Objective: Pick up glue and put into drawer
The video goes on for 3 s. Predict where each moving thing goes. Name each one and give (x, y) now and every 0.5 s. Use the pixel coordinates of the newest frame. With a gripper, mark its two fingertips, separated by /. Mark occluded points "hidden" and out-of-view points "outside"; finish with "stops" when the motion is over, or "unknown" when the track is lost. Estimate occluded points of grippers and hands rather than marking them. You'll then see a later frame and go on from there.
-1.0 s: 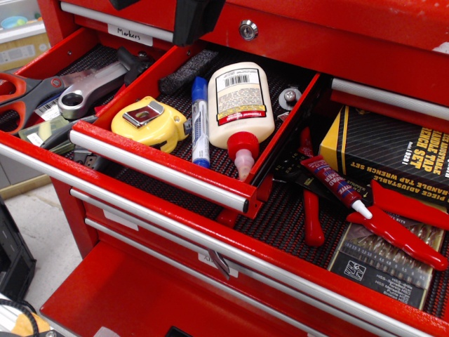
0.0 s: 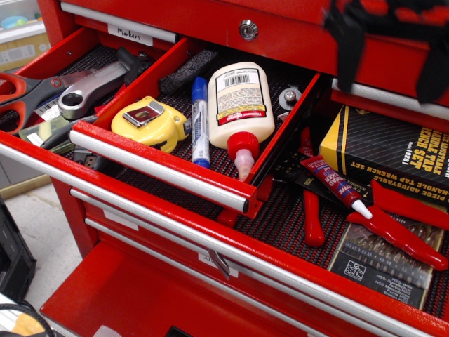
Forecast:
small red glue tube with white cap: (335, 185) (335, 185) (335, 185) (343, 181) (345, 180) (342, 95) (197, 10)
black robot gripper: (344, 91)/(425, 103) (367, 151)/(433, 150) (339, 201)/(395, 190) (343, 206)/(383, 197) (352, 209)/(377, 201) (348, 122)/(379, 120) (199, 39)/(227, 40)

